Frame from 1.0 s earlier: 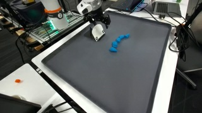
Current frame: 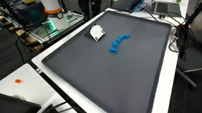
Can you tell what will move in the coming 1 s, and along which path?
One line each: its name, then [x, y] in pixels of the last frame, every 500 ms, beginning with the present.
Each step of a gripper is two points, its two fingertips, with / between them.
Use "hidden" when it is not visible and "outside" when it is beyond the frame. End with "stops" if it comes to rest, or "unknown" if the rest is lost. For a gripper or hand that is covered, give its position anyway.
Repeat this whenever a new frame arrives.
gripper: [96, 9]/[110, 6] [103, 3]/outside [105, 2]/outside

